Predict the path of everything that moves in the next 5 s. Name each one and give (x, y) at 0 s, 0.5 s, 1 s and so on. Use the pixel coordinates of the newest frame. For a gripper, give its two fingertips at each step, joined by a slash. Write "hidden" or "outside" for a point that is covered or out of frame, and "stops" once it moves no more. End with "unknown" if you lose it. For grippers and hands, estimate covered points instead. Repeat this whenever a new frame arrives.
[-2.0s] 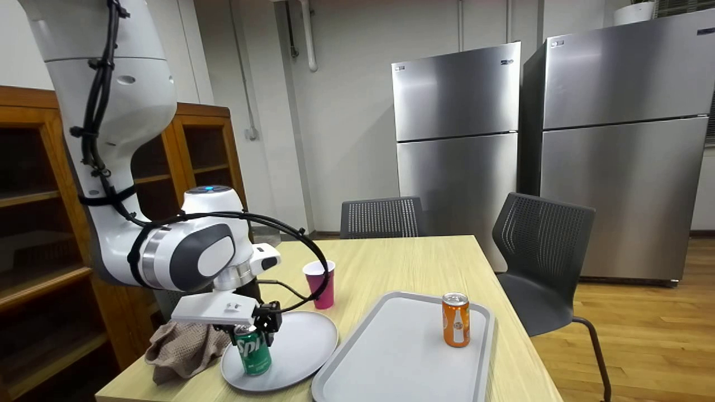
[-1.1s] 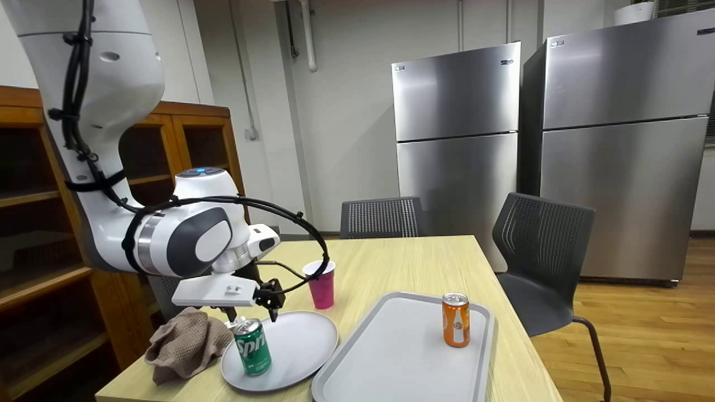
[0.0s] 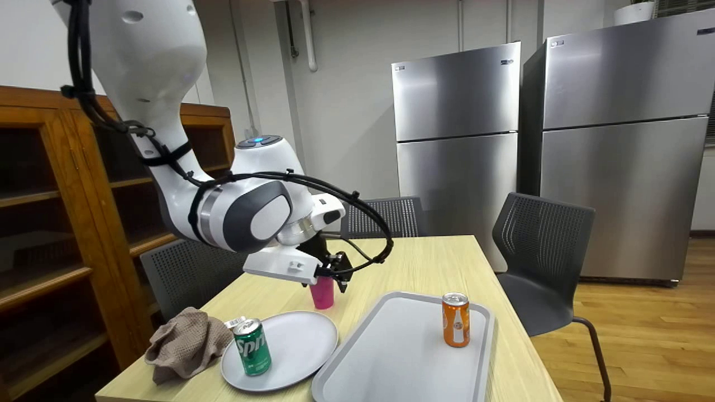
gripper: (343, 287)/(307, 284) (368, 283)/(332, 278) (370, 283)/(334, 278) (400, 277)/(363, 271) (431, 279)/(393, 272) (441, 283)/(405, 277) (454, 283)/(419, 276) (465, 285)/(429, 277) (471, 296)/(436, 286) (473, 305)/(438, 294) (474, 306)/(440, 296)

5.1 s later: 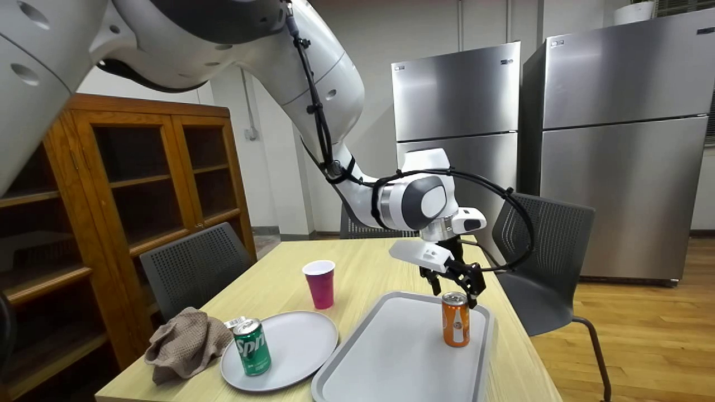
orange soda can: (456, 320) (456, 320) (453, 319) (451, 317) (435, 306) (410, 295) (378, 295) (348, 295) (328, 294) (321, 300) (314, 306)
gripper: (474, 306)/(440, 296) (474, 308)/(439, 297) (471, 310)/(443, 302) (469, 310)/(446, 303) (453, 297)/(431, 291) (425, 285)/(402, 280) (391, 286)/(367, 281) (364, 285)/(341, 282) (341, 284)/(318, 281) (327, 285)/(305, 285) (322, 292)/(299, 294)

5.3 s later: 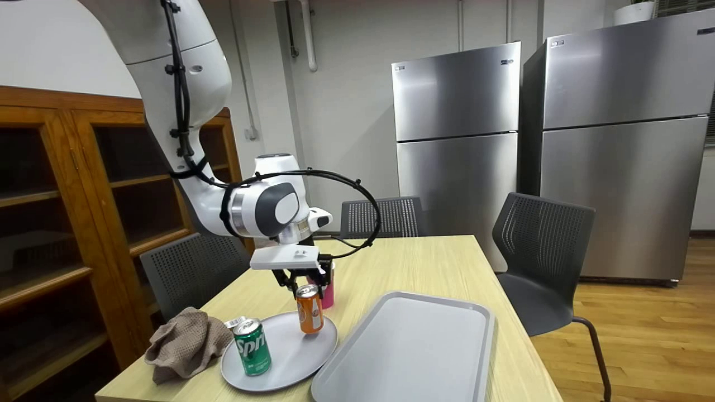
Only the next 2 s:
gripper: (322, 296)/(299, 298) (323, 300)/(300, 302) (327, 295)/(295, 297) (325, 278)/(291, 278) (327, 273)/(292, 273)

